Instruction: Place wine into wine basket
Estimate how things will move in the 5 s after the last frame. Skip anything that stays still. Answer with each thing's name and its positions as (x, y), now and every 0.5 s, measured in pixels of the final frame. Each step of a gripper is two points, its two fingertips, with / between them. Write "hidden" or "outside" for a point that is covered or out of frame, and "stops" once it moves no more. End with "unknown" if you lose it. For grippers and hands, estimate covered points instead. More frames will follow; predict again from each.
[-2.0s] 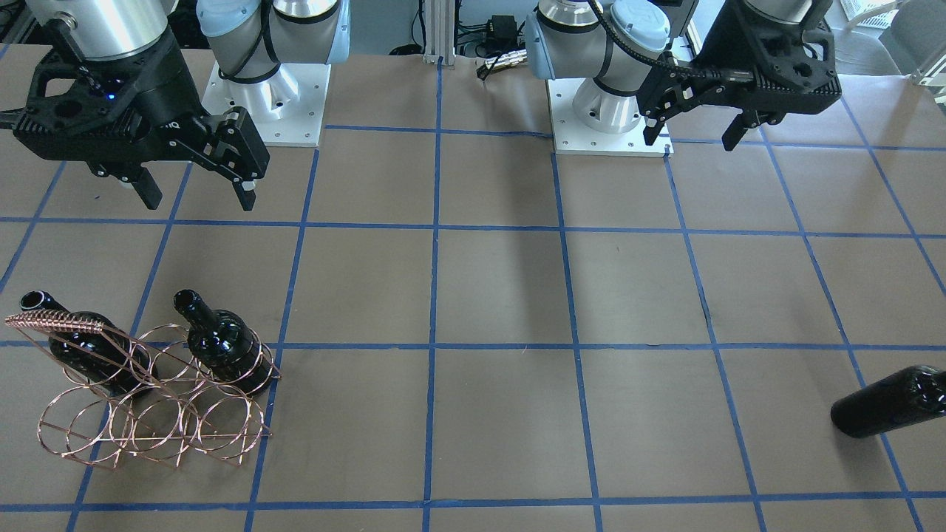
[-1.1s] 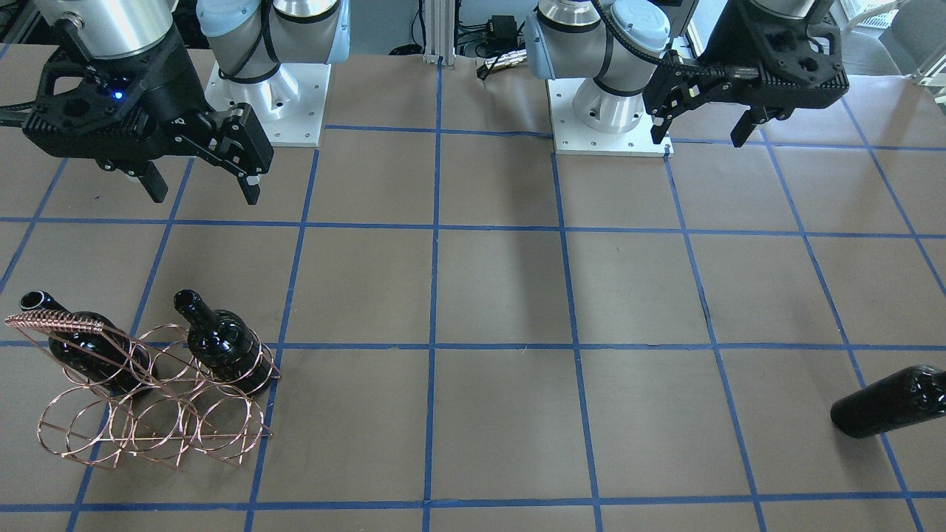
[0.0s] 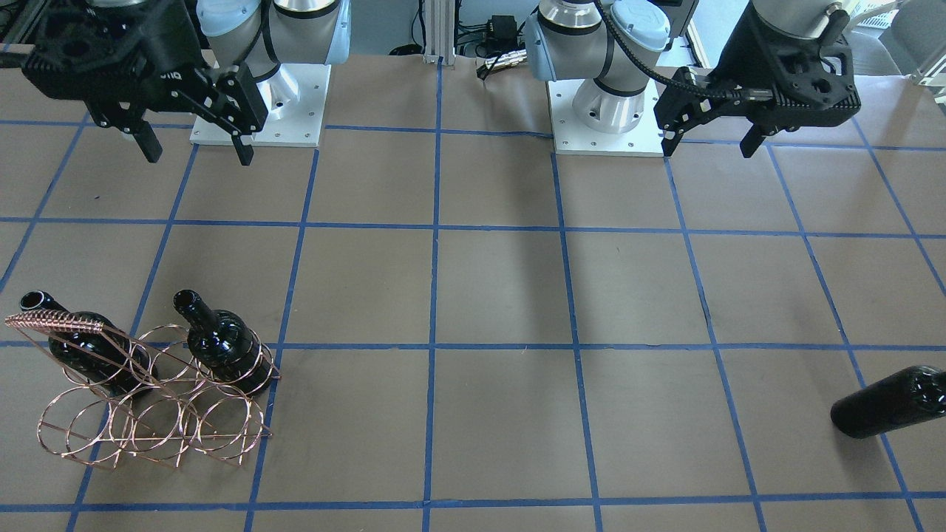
robot's left gripper: (738, 153)/(667, 151) (744, 169)/(674, 169) (801, 188)/(732, 195) (913, 222)/(844, 231) outside/(924, 270) outside outside outside/(943, 379) outside/(939, 379) outside/(945, 381) outside
robot's right gripper: (247, 168)/(162, 164) (243, 183)/(161, 178) (232, 172)/(148, 166) (235, 164)/(151, 159) (243, 159)/(158, 156) (245, 167)/(159, 169) (240, 162)/(157, 162) (245, 156)/(163, 156) (247, 177)/(166, 177) (246, 179)/(164, 177) (243, 192)/(164, 191)

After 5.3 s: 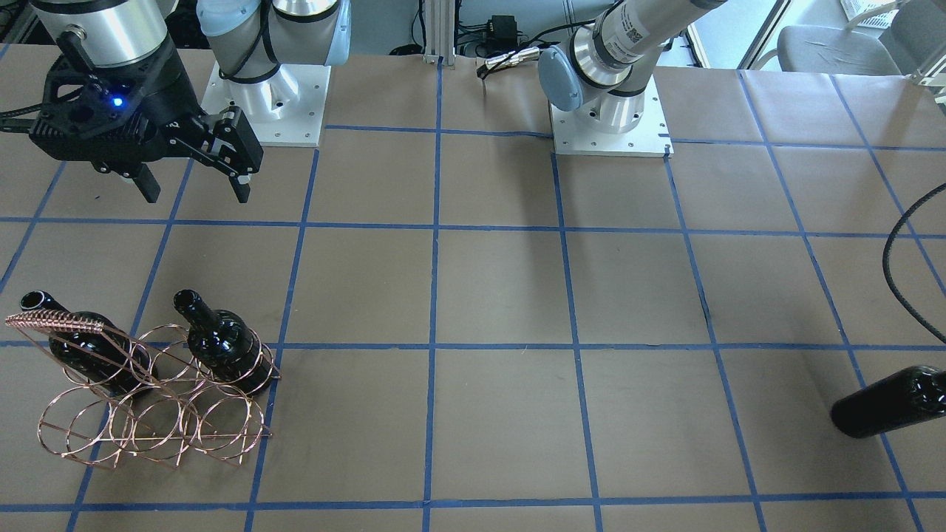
dark wine bottle: (902, 399) (900, 398) (840, 369) (770, 335) (672, 311) (611, 294) (588, 282) (565, 269) stops
robot's left gripper: outside outside (945, 361)/(924, 362) (839, 319)/(817, 323) (716, 284)/(695, 288) (637, 263)/(617, 267) (602, 247)/(582, 251) (595, 246)/(576, 250) (594, 246)/(573, 251) (616, 235)/(561, 246) (659, 208)/(592, 221)
robot's right gripper: (243, 198)/(159, 197) (239, 201)/(155, 199) (239, 197)/(154, 195) (239, 197)/(154, 195) (239, 196)/(154, 194) (239, 196)/(154, 193) (239, 195)/(154, 192) (238, 194)/(154, 192) (242, 191)/(158, 190) (245, 183)/(162, 182) (256, 184)/(174, 183)

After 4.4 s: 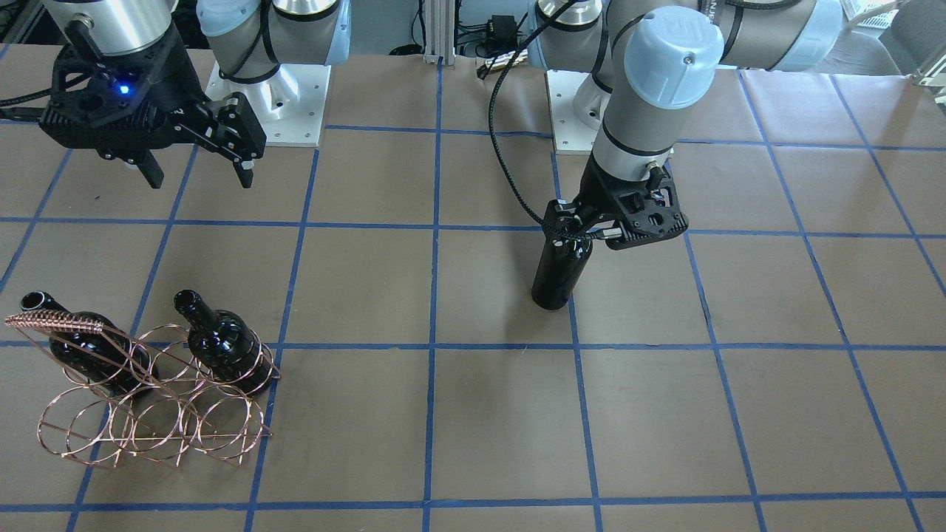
dark wine bottle: (563, 263) (563, 263) (563, 263) (563, 263) (563, 263) (563, 263) (563, 263) (564, 262) (565, 261) (566, 260) (535, 252)
robot's left gripper: (605, 241)/(564, 250) (642, 219)/(578, 231) (730, 198)/(658, 208) (813, 195)/(739, 200) (856, 177)/(780, 181) (847, 169)/(772, 172) (844, 156)/(770, 159) (860, 152)/(790, 157) (867, 152)/(798, 159) (861, 152)/(792, 157) (841, 150)/(771, 154)
robot's right gripper: (246, 184)/(163, 183) (248, 184)/(165, 184) (330, 184)/(253, 177) (460, 212)/(392, 193) (552, 225)/(490, 201) (595, 222)/(535, 201) (605, 219)/(544, 205) (598, 228)/(555, 220) (591, 229)/(565, 225) (584, 225)/(563, 222) (572, 213)/(550, 210)

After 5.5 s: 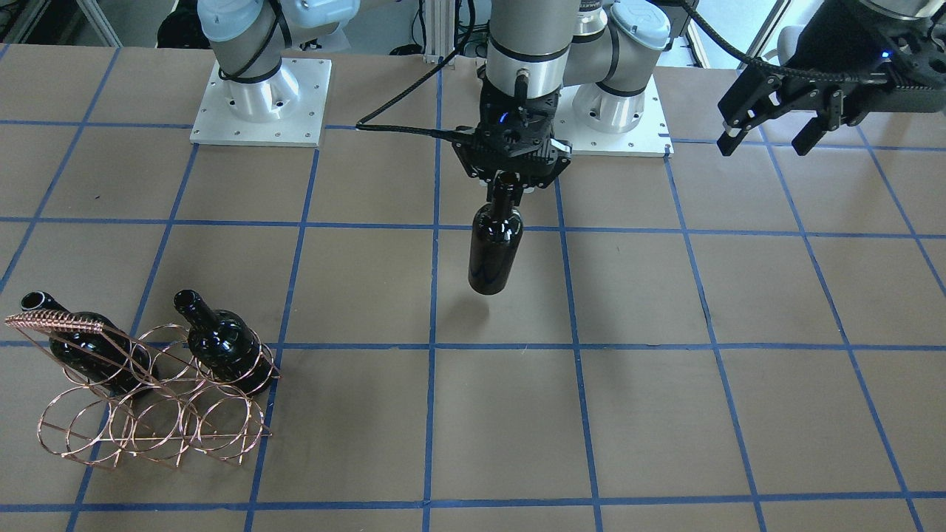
dark wine bottle: (495, 241) (410, 240) (324, 239) (228, 234) (152, 238) (139, 269) (125, 300) (128, 313) (135, 322) (142, 330) (149, 339)
robot's left gripper: (792, 151)/(724, 151) (752, 148)/(684, 149) (683, 157)/(612, 154) (683, 157)/(612, 156) (686, 161)/(614, 160) stops
robot's right gripper: (515, 202)/(492, 198) (438, 191)/(414, 185) (356, 196)/(330, 188) (235, 183)/(204, 177) (132, 175)/(97, 171) (95, 218)/(60, 216) (99, 252)/(65, 251) (93, 264)/(59, 266) (96, 269)/(63, 271) (106, 280)/(74, 283) (123, 302)/(92, 306)

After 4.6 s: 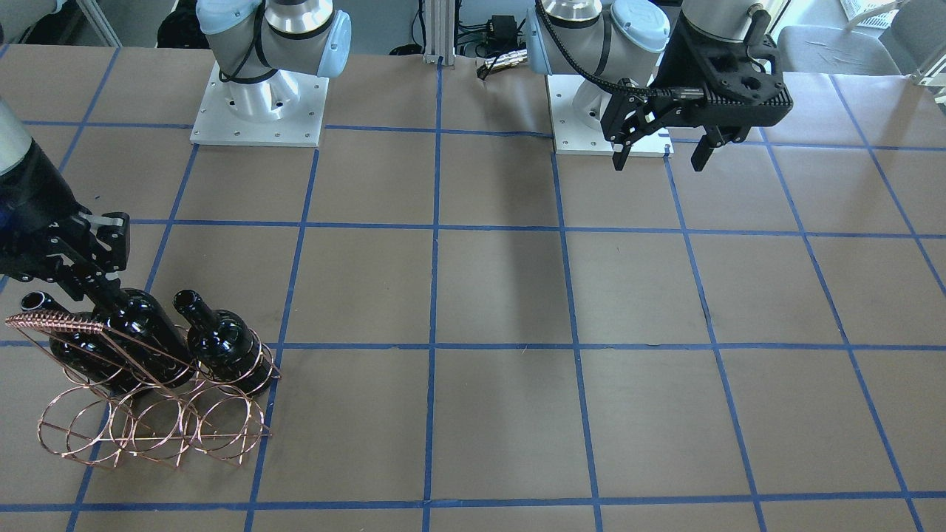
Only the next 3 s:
robot's right gripper: (111, 287)/(80, 291) (124, 303)/(94, 307) (130, 304)/(61, 313) (130, 283)/(37, 293) (158, 188)/(64, 193) (249, 181)/(163, 178) (268, 185)/(183, 181)

